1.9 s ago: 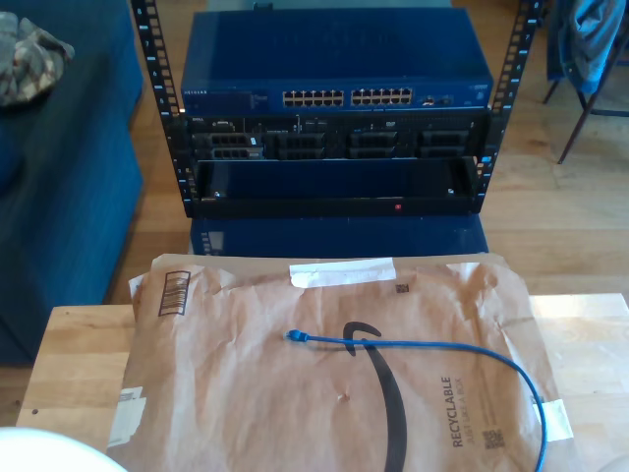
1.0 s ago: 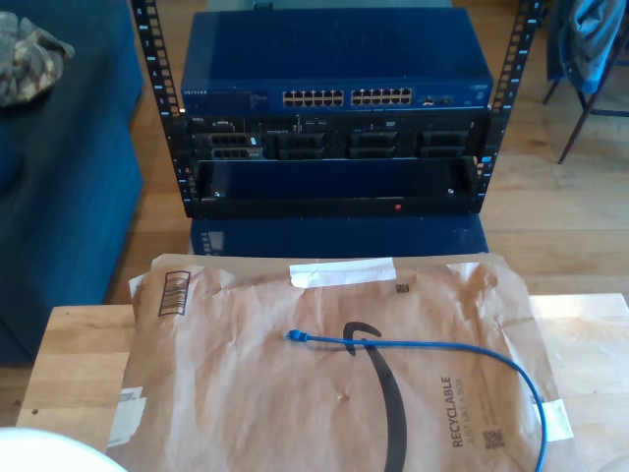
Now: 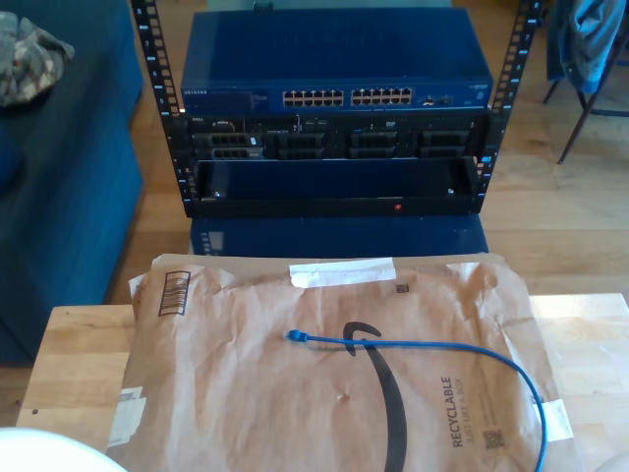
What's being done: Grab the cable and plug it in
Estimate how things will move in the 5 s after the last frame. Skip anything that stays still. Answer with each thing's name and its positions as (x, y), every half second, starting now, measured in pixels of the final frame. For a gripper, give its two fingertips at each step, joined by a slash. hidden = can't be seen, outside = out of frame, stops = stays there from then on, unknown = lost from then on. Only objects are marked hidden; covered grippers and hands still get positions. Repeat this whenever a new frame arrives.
robot's left gripper: outside outside outside outside outside outside/(21, 353) outside/(23, 354) outside/(24, 357) outside/(26, 358) stops
robot's right gripper: outside outside outside outside (542, 268)/(547, 333) (417, 254)/(414, 314) (377, 281)/(351, 332) (345, 323)/(322, 372) (323, 323)/(304, 373) (322, 320)/(308, 362) (321, 321)/(314, 350)

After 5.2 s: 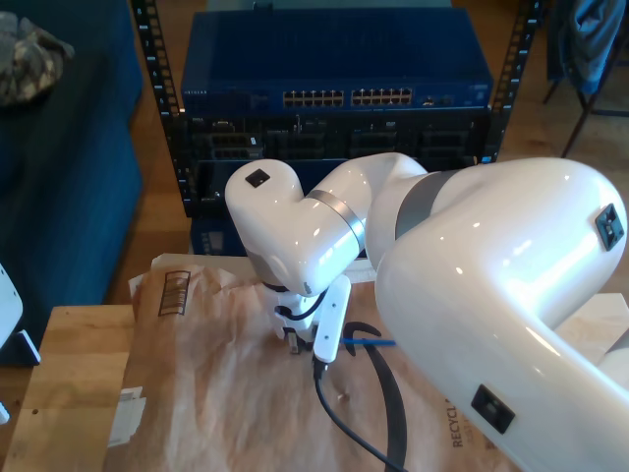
blue ethernet cable: (466, 348) (487, 330) (553, 321) (557, 309) (554, 288) (551, 270) (544, 265) (547, 269) (546, 269) (541, 266) (538, 265)
robot's left gripper: outside/(28, 361) (13, 408)/(42, 356) (92, 355)/(115, 301) (215, 252)/(230, 195) (284, 146)/(299, 80) (346, 167)/(367, 99) (391, 110)/(412, 33) (380, 112)/(390, 51) (389, 111)/(403, 51) (389, 112)/(403, 54) (395, 108)/(406, 69)
robot's right gripper: (322, 328)/(318, 344) (342, 288)/(341, 293) (455, 256)/(454, 261) (458, 230)/(457, 235) (457, 168)/(456, 173) (459, 82)/(457, 88) (454, 99)/(453, 105) (455, 101)/(453, 106) (449, 120)/(448, 126) (445, 116)/(444, 122) (438, 112)/(437, 117)

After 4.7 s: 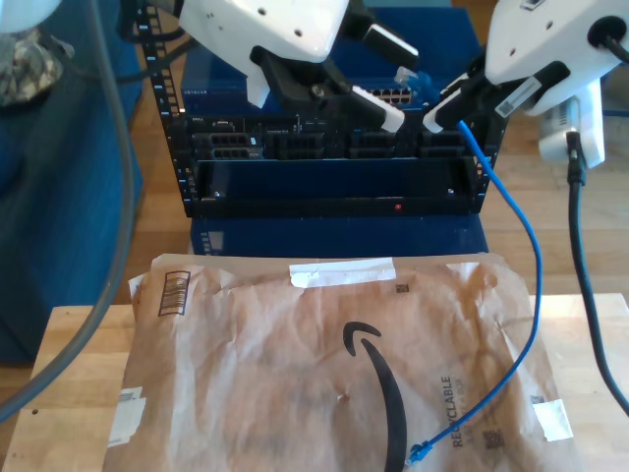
blue ethernet cable: (539, 265) (538, 265) (538, 265) (535, 265) (535, 265) (535, 265) (533, 265) (522, 264) (512, 263) (493, 247) (463, 208)
robot's left gripper: (390, 111)/(403, 57) (399, 108)/(406, 80) (400, 103)/(406, 80) (394, 97)/(399, 77) (399, 94)/(403, 74) (394, 92)/(398, 73) (391, 87)/(394, 69) (391, 83)/(395, 67) (393, 87)/(395, 74) (378, 73)/(379, 65) (329, 54)/(330, 51)
robot's right gripper: (439, 111)/(437, 117) (438, 111)/(437, 117) (438, 111)/(437, 116) (434, 110)/(433, 116) (433, 112)/(432, 117) (433, 113)/(432, 118) (433, 113)/(431, 119) (431, 114)/(430, 119) (431, 115)/(430, 120) (442, 84)/(435, 139) outside/(475, 74)

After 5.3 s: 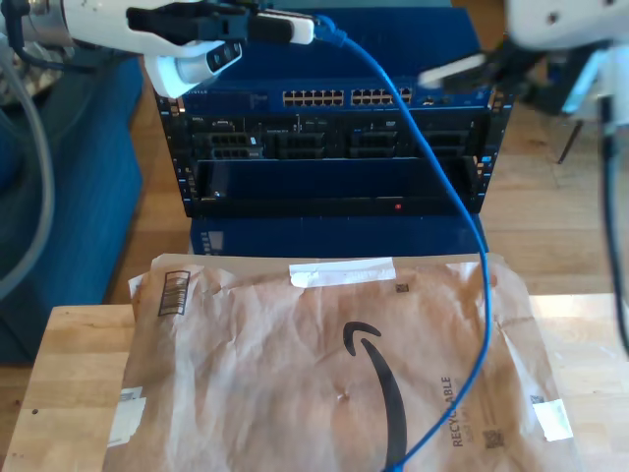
blue ethernet cable: (468, 218) (476, 228) (479, 234) (476, 240) (472, 241) (476, 243) (521, 222) (539, 214) (586, 208) (619, 227) (617, 251)
robot's left gripper: (303, 33)/(306, 31) (298, 33)/(303, 32) (291, 36)/(298, 35) (285, 45)/(293, 44) (280, 33)/(289, 33) (281, 38)/(290, 38) (282, 43)/(291, 42) (267, 62)/(331, 60) (213, 153)/(236, 148) outside/(13, 261) outside
robot's right gripper: outside/(440, 68) outside/(396, 53) outside/(345, 115) outside/(341, 104) (342, 4)/(338, 79) (327, 19)/(325, 81) (323, 36)/(322, 72) (324, 39)/(323, 56) (438, 26)/(434, 40) (492, 126)/(489, 136) (493, 154)/(490, 163)

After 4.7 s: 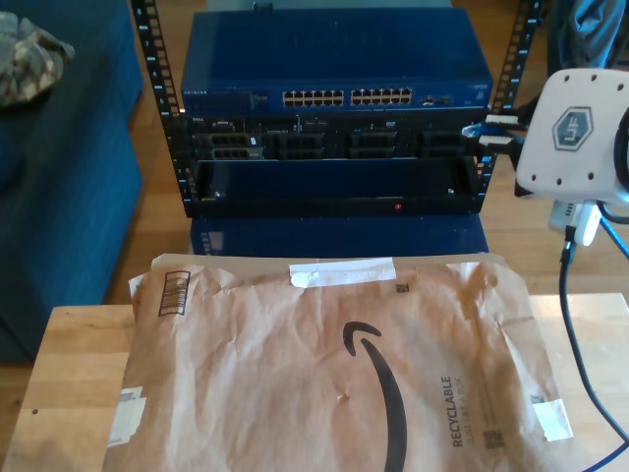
blue ethernet cable: (617, 242) (617, 258) (617, 274) (613, 281) (609, 283) (609, 291) (596, 295) (579, 298) (564, 296) (556, 288) (548, 286)
robot's right gripper: (497, 130)/(494, 141) (491, 161)/(488, 170) (487, 185)/(484, 194) (483, 190)/(481, 199) (480, 199)/(478, 208) (490, 197)/(488, 206) (432, 184)/(430, 193) (389, 169)/(387, 177) (400, 172)/(399, 181) (399, 150)/(399, 159) (408, 137)/(407, 145)

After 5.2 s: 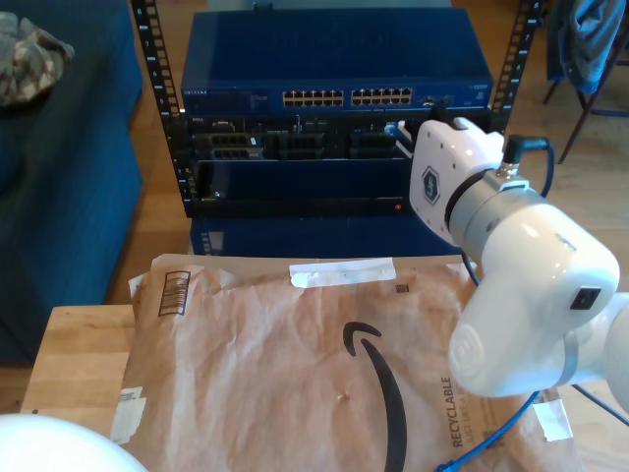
blue ethernet cable: (544, 285) (537, 285) (521, 251) (514, 233) (508, 226) (504, 223) (499, 216) stops
robot's right gripper: (408, 133)/(407, 141) (396, 140)/(395, 148) (402, 119)/(401, 125) (419, 110)/(417, 116) (412, 114)/(411, 119) (411, 108)/(410, 114) (409, 104)/(408, 110) (410, 105)/(409, 110) (408, 103)/(407, 109) (409, 108)/(408, 114) (408, 101)/(407, 107)

